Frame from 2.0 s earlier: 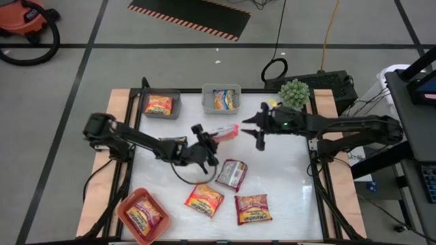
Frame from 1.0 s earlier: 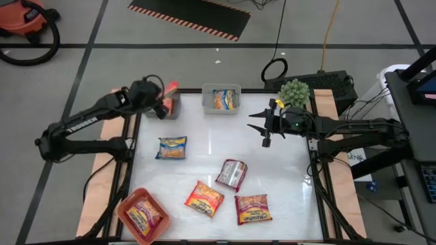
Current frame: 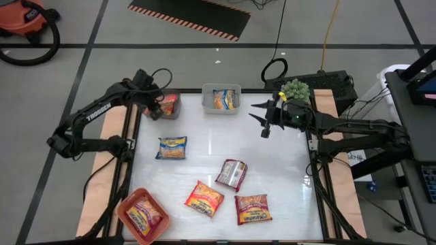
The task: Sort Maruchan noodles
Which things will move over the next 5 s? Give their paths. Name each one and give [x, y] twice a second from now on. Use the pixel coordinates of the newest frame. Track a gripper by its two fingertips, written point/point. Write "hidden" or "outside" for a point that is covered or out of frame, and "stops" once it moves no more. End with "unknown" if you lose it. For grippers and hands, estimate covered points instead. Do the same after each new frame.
red-orange noodle packet: [163, 101] [160, 101] [157, 101] [154, 101] [152, 99] [155, 100] [159, 103] stops
robot's left gripper: [157, 103]/[160, 107] [155, 102]/[158, 107] [157, 103]/[160, 109] [151, 98]/[156, 104] [150, 90]/[155, 95] [155, 86]/[161, 90] [162, 92]/[167, 96] [169, 93]/[175, 97] [170, 103]/[175, 108] [153, 103]/[160, 107] [153, 92]/[160, 95]

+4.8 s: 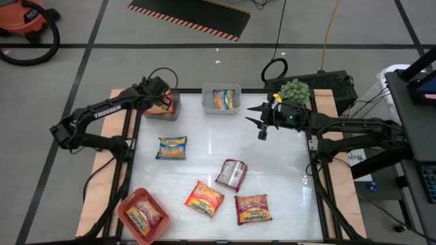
robot's left gripper: [151, 93]/[158, 96] [158, 94]/[165, 97] [167, 98]/[173, 101] [172, 102]/[178, 107] [186, 118]/[191, 124] [190, 118]/[194, 124] [195, 121]/[199, 128] [206, 133]/[209, 140] [208, 140]/[211, 147] [209, 144]/[211, 152] [209, 149]/[210, 157]
robot's right gripper: [245, 116]/[247, 109] [245, 116]/[247, 108] [245, 115]/[247, 108] [246, 117]/[248, 110] [246, 124]/[248, 117] [247, 137]/[248, 130] [251, 152]/[251, 145] [253, 169]/[253, 162] [250, 183]/[250, 176] [240, 193]/[238, 186] [235, 191]/[233, 184]

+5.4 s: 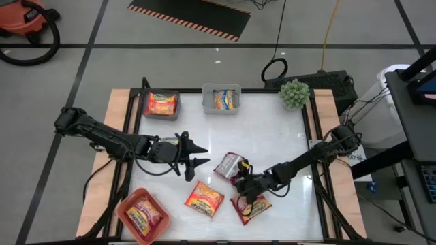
maroon noodle packet: [231, 168] [231, 167] [229, 165] [228, 162] [227, 161] [226, 163] [226, 165] [227, 167] [220, 168] [194, 180] [167, 198]
robot's left gripper: [208, 151]/[210, 159] [211, 151]/[213, 160] [217, 162]/[218, 171] [220, 161]/[221, 176] [220, 157]/[223, 172] [224, 164]/[224, 179] [226, 163]/[226, 172] [226, 165]/[226, 171] [217, 162]/[218, 168] [195, 170]/[196, 175] [161, 195]/[160, 200]
robot's right gripper: [233, 184]/[231, 178] [231, 179]/[231, 179] [229, 173]/[229, 173] [228, 169]/[228, 169] [226, 169]/[226, 169] [224, 171]/[224, 171] [225, 171]/[225, 171] [225, 168]/[224, 165] [239, 166]/[239, 160] [244, 166]/[244, 160] [244, 167]/[244, 161]

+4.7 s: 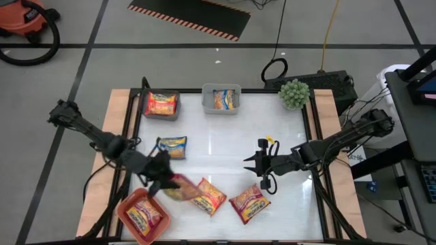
maroon noodle packet: [181, 187] [158, 206] [150, 212] [145, 216] stops
red-orange noodle packet: [206, 197] [206, 197] [206, 197] [206, 197] [206, 197] [206, 197] [206, 197] [206, 197] [206, 197] [206, 197] [212, 189]
robot's left gripper: [181, 182]/[180, 187] [156, 200]/[156, 205] [147, 214]/[149, 218] [142, 215]/[144, 219] [139, 209]/[143, 216] [137, 197]/[142, 205] [160, 195]/[162, 204] [190, 158]/[193, 168] [193, 149]/[197, 159] [191, 145]/[195, 154] [191, 133]/[196, 142]
robot's right gripper: [244, 166]/[244, 160] [244, 167]/[244, 161] [245, 169]/[244, 163] [244, 169]/[244, 163] [244, 169]/[244, 163] [244, 169]/[243, 163] [244, 169]/[243, 163] [242, 171]/[243, 164] [228, 180]/[227, 170] [220, 206]/[215, 197] [205, 204]/[201, 197]

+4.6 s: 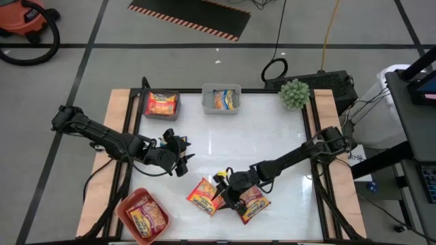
red-orange noodle packet: [206, 197] [213, 187] [220, 177] [227, 167] [226, 167] [226, 167] [221, 169] [221, 164] [226, 154] [234, 144] [240, 141]
robot's left gripper: [191, 144]/[195, 154] [191, 131]/[196, 140] [191, 128]/[196, 137] [191, 130]/[196, 139] [193, 130]/[197, 139] [195, 130]/[199, 139] [196, 131]/[200, 140] [196, 131]/[200, 140] [206, 138]/[209, 147] [212, 138]/[215, 148] [216, 139]/[218, 151]
robot's right gripper: [217, 208]/[212, 200] [204, 201]/[200, 194] [206, 178]/[205, 171] [227, 166]/[227, 159] [239, 158]/[238, 151] [239, 161]/[237, 151] [233, 164]/[231, 156] [228, 153]/[228, 153] [230, 145]/[230, 145] [238, 137]/[238, 137] [248, 134]/[248, 134]

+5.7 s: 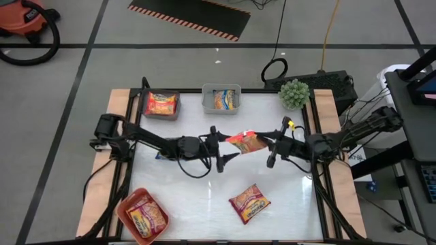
red-orange noodle packet: [247, 142] [245, 143] [243, 144] [240, 143] [228, 134] [191, 106] [169, 97] [161, 103] stops
robot's left gripper: [236, 139]/[240, 154] [238, 139]/[241, 154] [239, 142]/[240, 154] [239, 145]/[240, 151] [228, 137]/[229, 144] [184, 100]/[186, 106] [160, 91]/[163, 95] [153, 99]/[156, 104] [152, 101]/[153, 106] [148, 97]/[149, 103] [149, 91]/[152, 100]
robot's right gripper: [255, 134]/[255, 134] [254, 140]/[254, 140] [250, 140]/[250, 140] [251, 137]/[251, 137] [258, 134]/[260, 128] [271, 121]/[275, 115] [273, 113]/[277, 107] [270, 115]/[274, 109] stops

